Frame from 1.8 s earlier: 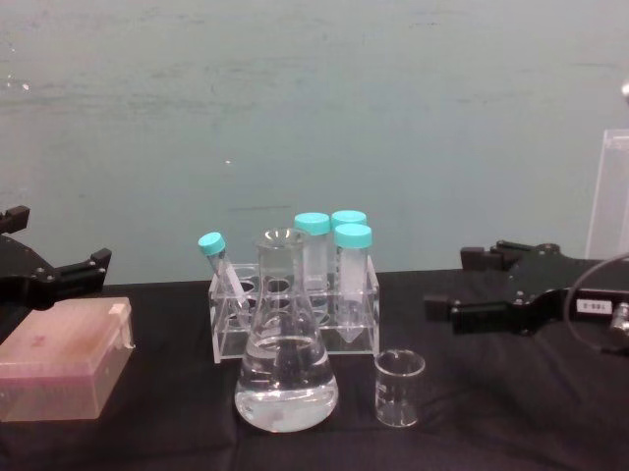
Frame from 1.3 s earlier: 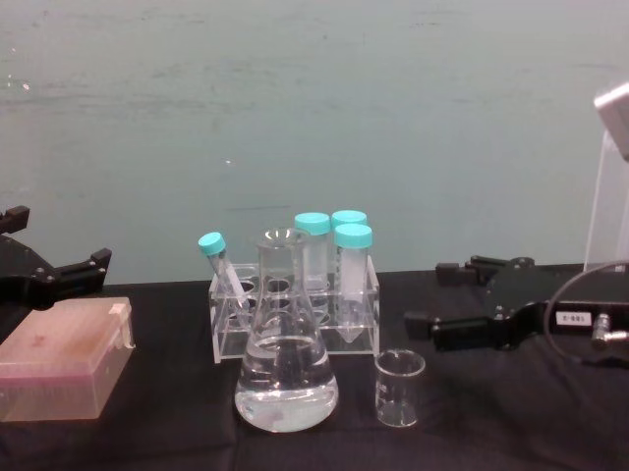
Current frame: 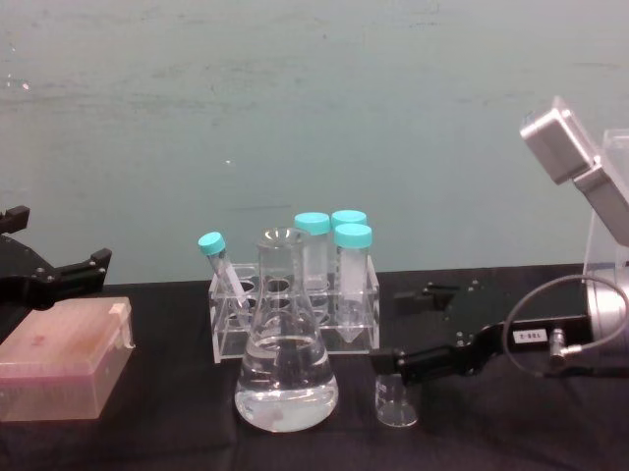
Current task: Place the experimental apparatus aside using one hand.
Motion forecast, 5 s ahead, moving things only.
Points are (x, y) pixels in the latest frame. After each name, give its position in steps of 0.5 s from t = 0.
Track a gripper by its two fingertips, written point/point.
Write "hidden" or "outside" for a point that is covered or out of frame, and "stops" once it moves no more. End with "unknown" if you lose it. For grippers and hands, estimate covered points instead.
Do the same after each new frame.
robot's right gripper: (374, 358)/(398, 303) (372, 371)/(394, 316) (370, 380)/(392, 324) (367, 386)/(388, 330) (369, 392)/(389, 335) (370, 395)/(390, 338) (370, 395)/(390, 337) (370, 389)/(387, 342) (373, 380)/(384, 349) stops

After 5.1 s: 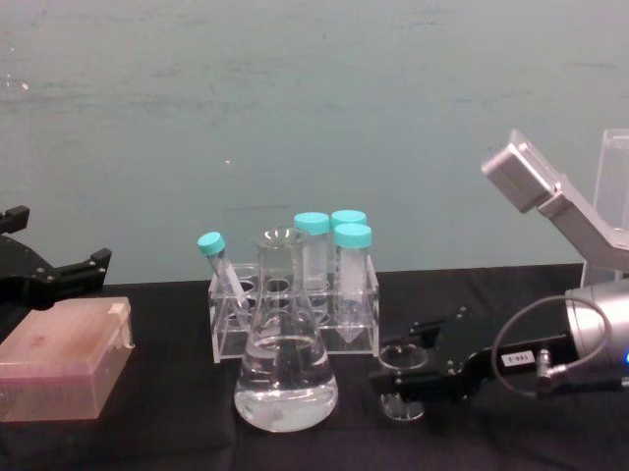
small glass beaker: (403, 382) (417, 359) (445, 324) (460, 304) (475, 291) (491, 281) (510, 281) (522, 275) (525, 271) stops
robot's right gripper: (376, 378)/(387, 346) (390, 350)/(406, 323) (419, 315)/(438, 292) (435, 294)/(457, 274) (450, 279)/(476, 261) (467, 270)/(495, 254) (487, 270)/(518, 256) (497, 262)/(528, 249) (500, 258)/(531, 245) (504, 257)/(535, 244) (507, 260)/(538, 248)

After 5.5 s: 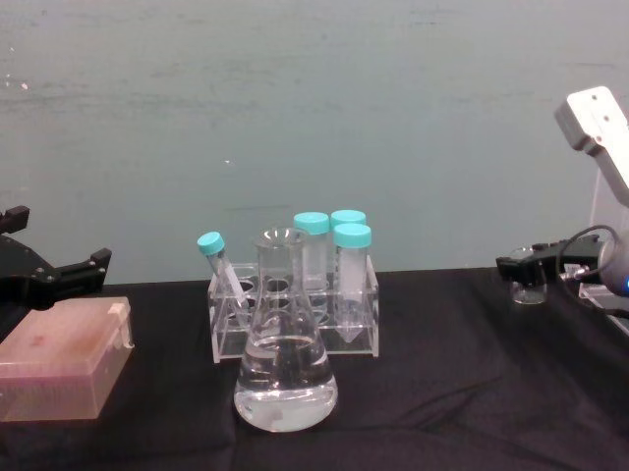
small glass beaker: (529, 275) (530, 277) (529, 279) (528, 288) stops
robot's right gripper: (504, 263)/(535, 251) (504, 265)/(536, 252) (504, 265)/(536, 253) (495, 269)/(545, 249) (492, 270)/(550, 247) (490, 269)/(549, 246) (487, 260)/(546, 233) (470, 244)/(528, 214) (457, 237)/(514, 205) (447, 246)/(500, 211) (429, 260)/(477, 221)

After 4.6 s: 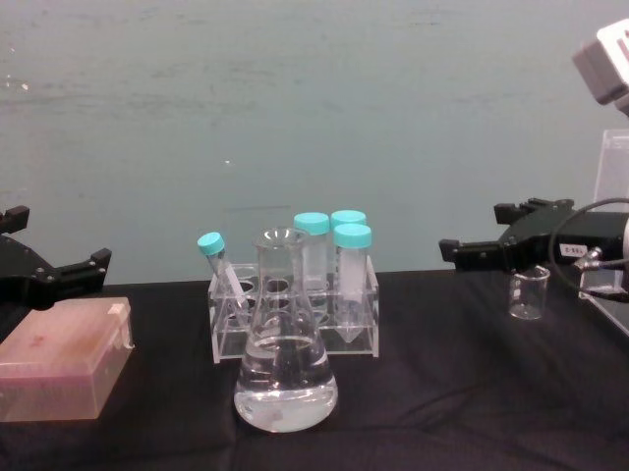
robot's right gripper: (445, 249)/(497, 213) (424, 263)/(471, 223) (406, 270)/(447, 228) (383, 269)/(420, 225) (357, 274)/(392, 227) (340, 278)/(372, 230) (326, 279)/(356, 230) (311, 284)/(340, 235) (299, 282)/(327, 234) (284, 282)/(311, 233) (271, 280)/(300, 232)

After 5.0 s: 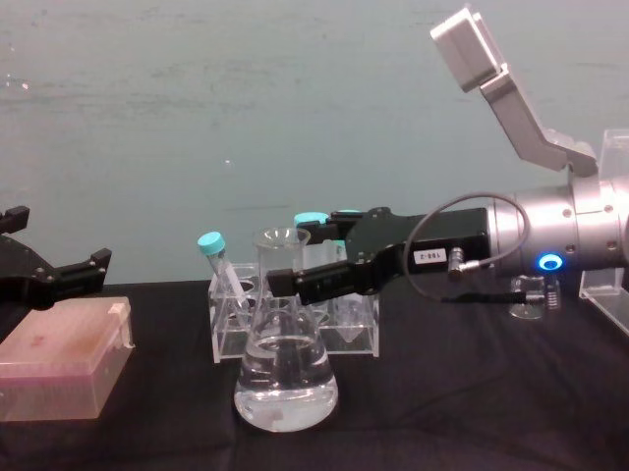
conical glass flask with clear liquid: (285, 341) (285, 341) (285, 341) (285, 341) (285, 341) (285, 341) (285, 341) (286, 340) (290, 340) (299, 335) (319, 327)
robot's right gripper: (271, 280)/(300, 232) (260, 282)/(289, 236) (255, 284)/(285, 240) (253, 292)/(284, 248) (252, 294)/(283, 251) (252, 294)/(282, 252) (258, 285)/(276, 260) (260, 282)/(274, 262) (266, 280)/(280, 261) (275, 274)/(289, 256) (295, 266)/(309, 247)

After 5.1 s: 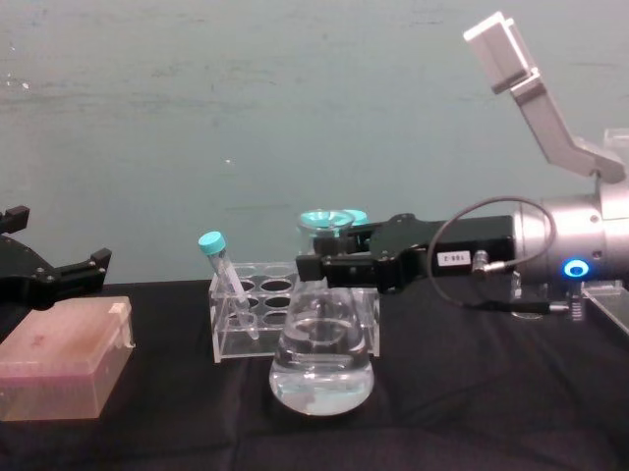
conical glass flask with clear liquid: (323, 325) (360, 316) (391, 308) (419, 307) (456, 304) (488, 302) (508, 305) (521, 301) (536, 294) (557, 289) (562, 289)
robot's right gripper: (301, 264)/(314, 245) (346, 253)/(360, 236) (374, 244)/(388, 228) (405, 243)/(419, 227) (443, 242)/(459, 227) (473, 238)/(491, 224) (495, 244)/(515, 232) (505, 236)/(529, 225) (522, 232)/(548, 223) (543, 228)/(570, 218) (548, 231)/(576, 221)

